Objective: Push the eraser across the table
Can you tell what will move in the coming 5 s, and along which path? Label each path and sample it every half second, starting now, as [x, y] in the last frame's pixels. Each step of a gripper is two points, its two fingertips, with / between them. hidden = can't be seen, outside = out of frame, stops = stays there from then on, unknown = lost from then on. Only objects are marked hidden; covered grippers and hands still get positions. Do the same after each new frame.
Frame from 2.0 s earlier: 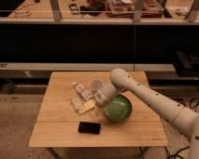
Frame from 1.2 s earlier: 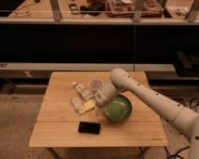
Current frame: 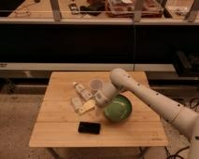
black eraser: [89, 128] [89, 128] [89, 128] [89, 128] [89, 128] [89, 128] [89, 128] [89, 128] [88, 128] [85, 127] [81, 127]
robot's right gripper: [95, 115]/[80, 116] [106, 112]/[90, 111] [119, 120]/[109, 119] [117, 126]/[107, 125] [109, 135]/[98, 134] [109, 128]/[97, 126] [106, 125]/[104, 125] [104, 129]/[103, 129] [101, 130]/[100, 130] [95, 130]/[94, 130] [90, 131]/[89, 131]

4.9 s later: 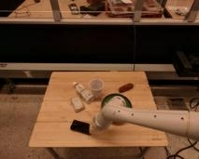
black eraser: [81, 127] [80, 128] [79, 128] [77, 128] [70, 128] [64, 127] [57, 127] [52, 126] [47, 124] [44, 122] [44, 120]
robot's right gripper: [91, 131]/[90, 131] [91, 131]/[89, 131] [94, 129]/[92, 129] [89, 130]/[87, 130] [83, 129]/[81, 129] [75, 128]/[74, 128] [68, 129]/[66, 130] [60, 130]/[59, 130] [52, 132]/[50, 132] [50, 127]/[49, 127] [68, 124]/[66, 124]

